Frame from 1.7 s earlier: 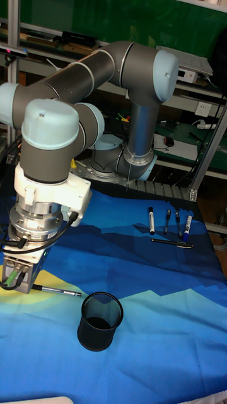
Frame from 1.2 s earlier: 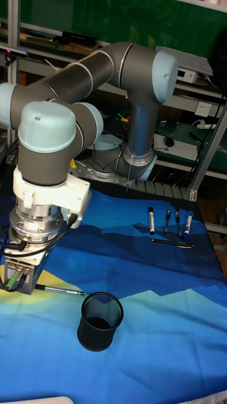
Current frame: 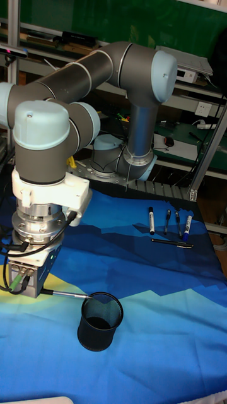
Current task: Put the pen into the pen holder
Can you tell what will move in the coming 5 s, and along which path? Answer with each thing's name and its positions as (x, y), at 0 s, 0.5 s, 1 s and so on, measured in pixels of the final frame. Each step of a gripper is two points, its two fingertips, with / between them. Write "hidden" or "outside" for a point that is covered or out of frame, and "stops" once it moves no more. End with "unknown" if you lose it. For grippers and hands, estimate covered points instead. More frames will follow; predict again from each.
black and clear pen: (58, 293) (63, 292) (64, 292) (55, 297) (51, 300) (56, 300) (61, 300) (63, 298) (65, 296) (68, 295) (71, 292)
robot gripper: (34, 292)/(35, 287) (38, 290)/(40, 285) (40, 290)/(41, 285) (30, 293)/(32, 288) (26, 294)/(28, 289) (31, 294)/(33, 289) (36, 294)/(38, 289) (40, 291)/(41, 286) (43, 289)/(45, 283) (48, 287)/(49, 282) (52, 284)/(54, 279)

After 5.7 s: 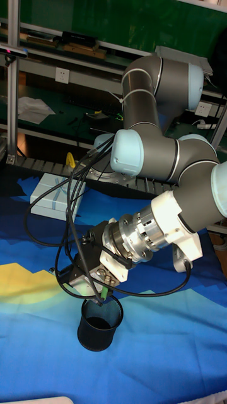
black and clear pen: (76, 288) (75, 289) (74, 290) (73, 290) (75, 292) (76, 292) (76, 292) (80, 295) (84, 299) (89, 302) (91, 306)
robot gripper: (58, 279)/(59, 274) (57, 280)/(59, 275) (57, 281)/(58, 275) (56, 282)/(58, 276) (60, 284)/(60, 278) (60, 285)/(61, 279) (61, 284)/(61, 278) (65, 287)/(66, 281) (70, 290)/(70, 284) (74, 293)/(75, 287) (77, 299)/(78, 290)

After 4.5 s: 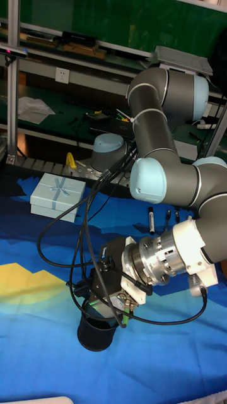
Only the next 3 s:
black and clear pen: (89, 302) (91, 306) (93, 309) (94, 312) stops
robot gripper: (74, 293)/(75, 287) (77, 299)/(78, 290) (78, 298)/(79, 286) (77, 292)/(80, 275) (82, 282)/(86, 269) (92, 270)/(96, 266) (99, 261)/(104, 263)

